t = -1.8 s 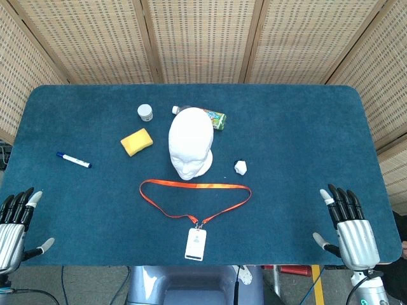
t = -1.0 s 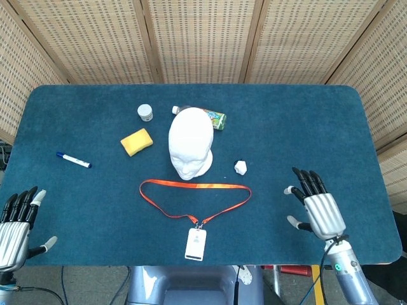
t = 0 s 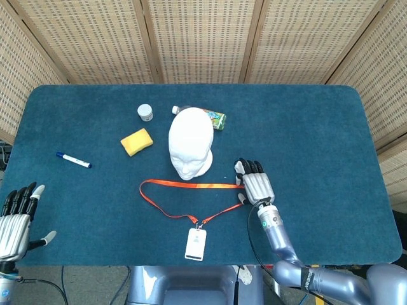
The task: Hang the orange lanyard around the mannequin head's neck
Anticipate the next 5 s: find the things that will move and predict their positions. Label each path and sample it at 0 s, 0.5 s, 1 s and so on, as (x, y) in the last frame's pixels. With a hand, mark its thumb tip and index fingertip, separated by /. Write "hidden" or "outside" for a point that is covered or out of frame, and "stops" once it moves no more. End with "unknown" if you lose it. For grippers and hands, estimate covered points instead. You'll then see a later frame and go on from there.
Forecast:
left robot hand: (55, 233)/(43, 186) (55, 232)/(44, 186) (55, 232)/(44, 186) (78, 217)/(75, 181) (111, 201)/(114, 177) (148, 187)/(152, 170) (151, 189)/(156, 175) (154, 189)/(158, 179) (155, 189)/(158, 181) (151, 185)/(153, 179) (141, 182)/(142, 177)
right robot hand: (240, 195)/(238, 184) (241, 193)/(240, 185) (242, 191)/(241, 186) (242, 190)/(241, 185) (242, 189)/(240, 184) (241, 189)/(240, 184) (241, 188)/(240, 184) (241, 187)/(241, 183) (242, 187)/(242, 182) (242, 188)/(241, 183) (239, 187)/(238, 182)

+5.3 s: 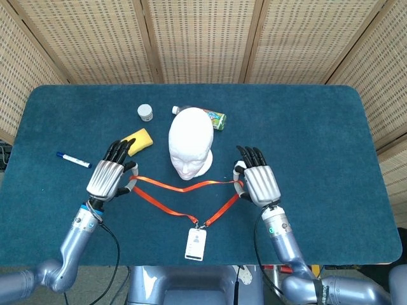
orange lanyard with white badge: (190, 210) (195, 183) (197, 165) (199, 147) (201, 136) (200, 133) (199, 136) (189, 155) stops
left robot hand: (134, 180)/(135, 175) (143, 164)/(144, 158) (139, 148)/(139, 142) (139, 132)/(138, 126) (141, 126)/(140, 121) (141, 119)/(140, 114) (147, 118)/(143, 105) (145, 126)/(127, 80) (122, 135)/(109, 86) (82, 167)/(64, 119) (59, 195)/(39, 148)
right robot hand: (237, 184)/(236, 179) (234, 162)/(234, 156) (242, 141)/(242, 136) (247, 117)/(248, 112) (248, 104)/(249, 100) (244, 98)/(245, 94) (240, 94)/(245, 83) (242, 104)/(259, 62) (263, 114)/(276, 76) (295, 147)/(295, 116) (283, 176)/(271, 160)

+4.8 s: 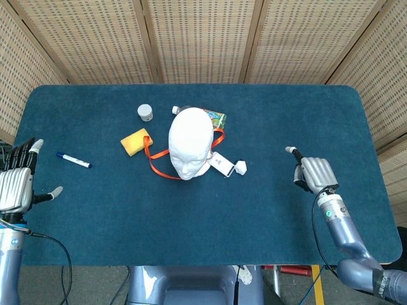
orange lanyard with white badge: (189, 156) (189, 156) (189, 156) (189, 156) (189, 158) (191, 165) (189, 172) (188, 175) (188, 175) (188, 177) (186, 184)
left robot hand: (62, 188)/(42, 141) (56, 205)/(34, 159) (56, 204)/(35, 159) (58, 204)/(38, 159) (58, 204)/(38, 159) (60, 205)/(40, 159) (61, 205)/(41, 159) (61, 205)/(42, 159) (62, 205)/(43, 159) stops
right robot hand: (297, 167)/(287, 149) (261, 189)/(247, 176) (243, 184)/(231, 171) (230, 178)/(220, 166) (231, 177)/(223, 166) (230, 187)/(222, 180) (220, 201)/(214, 196) (214, 212)/(208, 208) (225, 203)/(216, 199) (227, 207)/(219, 201) (221, 220)/(213, 213)

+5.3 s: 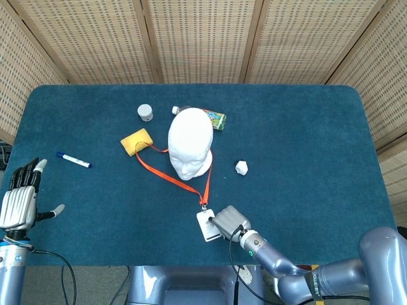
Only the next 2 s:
orange lanyard with white badge: (186, 187) (186, 193) (188, 196) stops
right robot hand: (217, 227)/(209, 220) (215, 236)/(207, 230) (213, 238)/(205, 233) (228, 227)/(215, 212) (252, 219)/(233, 189)

